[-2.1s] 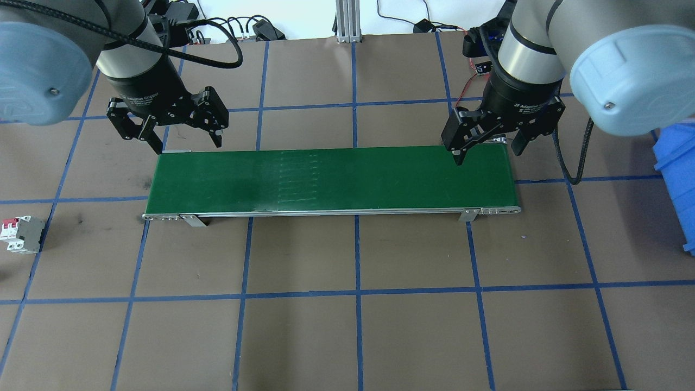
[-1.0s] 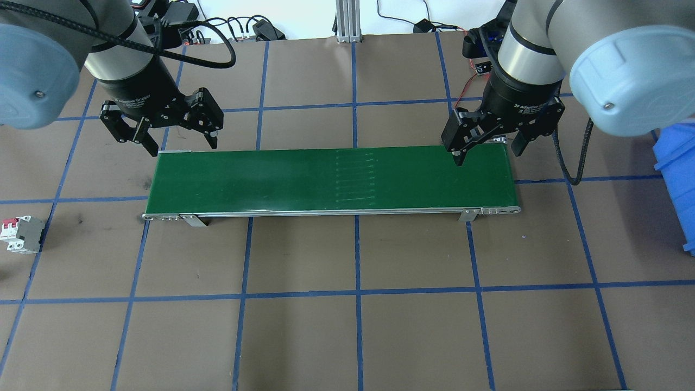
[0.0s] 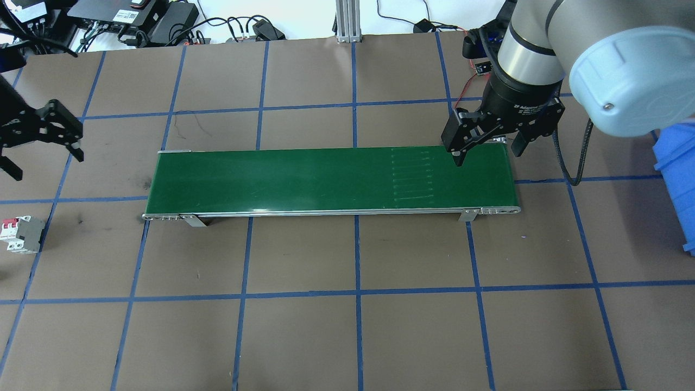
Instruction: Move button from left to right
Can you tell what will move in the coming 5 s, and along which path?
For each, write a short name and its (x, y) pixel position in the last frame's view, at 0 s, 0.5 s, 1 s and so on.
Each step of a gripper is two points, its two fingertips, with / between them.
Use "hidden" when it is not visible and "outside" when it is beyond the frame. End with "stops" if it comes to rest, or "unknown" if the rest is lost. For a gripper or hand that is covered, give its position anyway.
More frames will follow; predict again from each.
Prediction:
left gripper: (20, 179)/(81, 161) outside outside outside outside outside outside outside outside outside (37, 191)/(50, 180)

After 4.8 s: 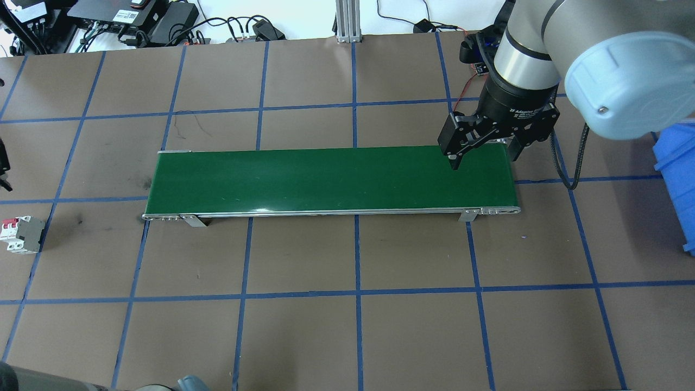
green push button: hidden (76, 163) (120, 149) (163, 156) (185, 172) (205, 176) (233, 175) (261, 175) (284, 175) (318, 174) (343, 173)
left gripper: (0, 198)/(11, 190) (82, 180)/(97, 167) (132, 163)/(142, 149) (178, 167)/(184, 152) (201, 181)/(204, 167) (206, 191)/(210, 161) (208, 195)/(213, 158) (170, 187)/(188, 150) (156, 153)/(189, 117) (148, 122)/(210, 98) (166, 125)/(232, 116)
right gripper: (455, 169)/(513, 161) (455, 169)/(513, 161) (455, 169)/(513, 161) (455, 169)/(513, 160) (455, 168)/(513, 160) (455, 168)/(513, 160) (455, 168)/(513, 160) (452, 165)/(511, 157) (443, 169)/(497, 164) (427, 160)/(473, 164) (426, 150)/(471, 163)

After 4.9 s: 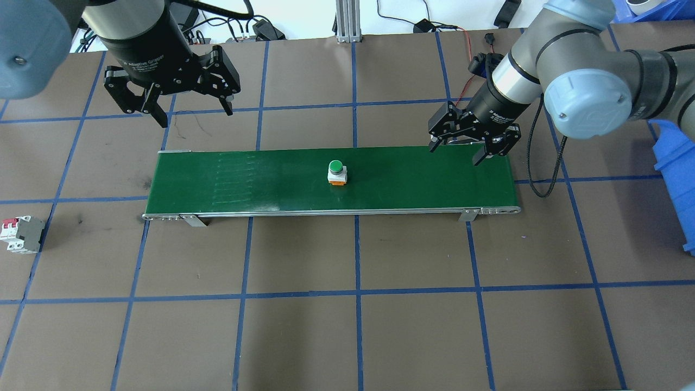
green push button: (338, 173) (371, 172) (392, 172) (417, 170) (469, 157) (533, 134) hidden hidden hidden hidden hidden
left gripper: (164, 126)/(230, 114) (180, 121)/(242, 125) stops
right gripper: (431, 150)/(476, 163) (398, 152)/(445, 165) (395, 158)/(439, 168) (403, 164)/(441, 169) (458, 158)/(481, 154) (570, 138)/(593, 132) outside outside outside outside outside

